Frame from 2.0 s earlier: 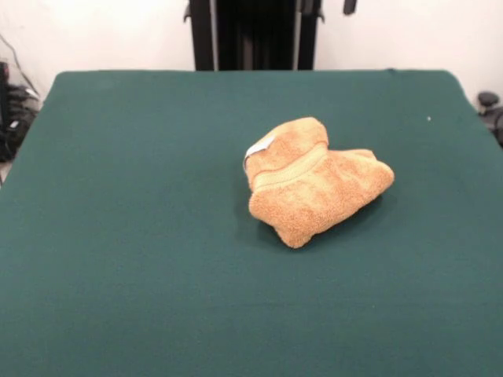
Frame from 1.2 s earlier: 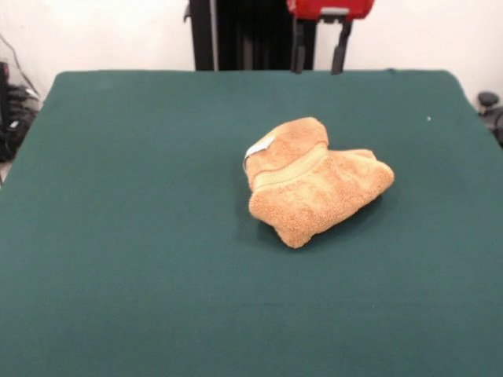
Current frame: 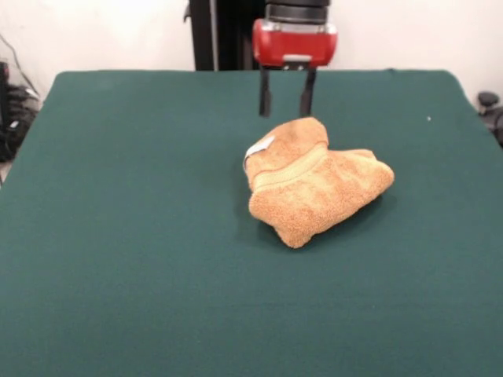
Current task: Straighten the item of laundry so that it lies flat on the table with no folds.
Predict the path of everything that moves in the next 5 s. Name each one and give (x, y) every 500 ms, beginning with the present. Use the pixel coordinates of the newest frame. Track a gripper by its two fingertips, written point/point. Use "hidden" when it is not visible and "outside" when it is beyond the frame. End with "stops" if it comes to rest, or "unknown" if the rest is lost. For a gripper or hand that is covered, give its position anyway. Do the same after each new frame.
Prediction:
gripper: (303, 116)/(274, 116) (281, 132)/(250, 131) (296, 139)/(266, 139) (314, 138)/(285, 141) (327, 127)/(298, 131) (343, 101)/(315, 104) (336, 96)/(307, 99) (323, 103)/(295, 106) (309, 123)/(282, 125) (315, 136)/(288, 139) (333, 130)/(305, 135)

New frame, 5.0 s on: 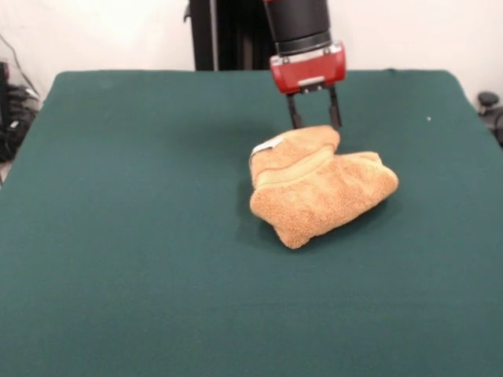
orange towel: (317, 185) (318, 185) (318, 185) (319, 185) (321, 184) (323, 181) (314, 164) (305, 123) (299, 116) (295, 114) (284, 112)
gripper: (334, 130)/(307, 135) (353, 125)/(325, 132) (356, 129)/(328, 136) (356, 131)/(339, 135) (348, 133)/(348, 133) (354, 125)/(354, 125) (328, 90)/(328, 90) (306, 47)/(306, 47) (293, 31)/(293, 31) (289, 28)/(289, 28) (266, 26)/(266, 26)

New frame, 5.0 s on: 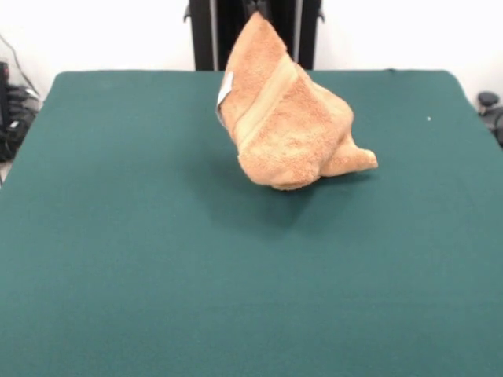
orange towel: (284, 112) (273, 116) (268, 120) (255, 128) (249, 130) (248, 135) (246, 146) (250, 161) (264, 182) (251, 175) (226, 162)
gripper: (263, 26)/(263, 26) (238, 26)/(238, 26) (217, 36)/(217, 36) (193, 46)/(193, 46) (181, 54)/(181, 54) (182, 62)/(182, 62) (186, 71)/(186, 71) (196, 94)/(196, 94) (221, 124)/(221, 124) (199, 114)/(199, 114) (135, 113)/(135, 113)

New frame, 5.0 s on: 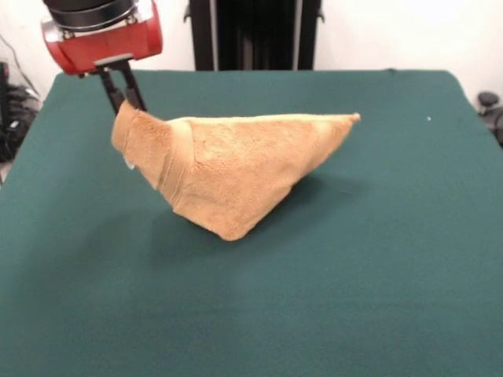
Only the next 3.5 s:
orange towel: (226, 162) (235, 174) (238, 196) (215, 181) (200, 193) (200, 210) (203, 225) (192, 232)
gripper: (135, 113)/(135, 113) (161, 143)/(161, 143) (199, 154)/(199, 154) (135, 142)/(135, 142) (102, 131)/(102, 131) (119, 129)/(119, 129) (131, 177)/(131, 177) (102, 181)/(102, 181)

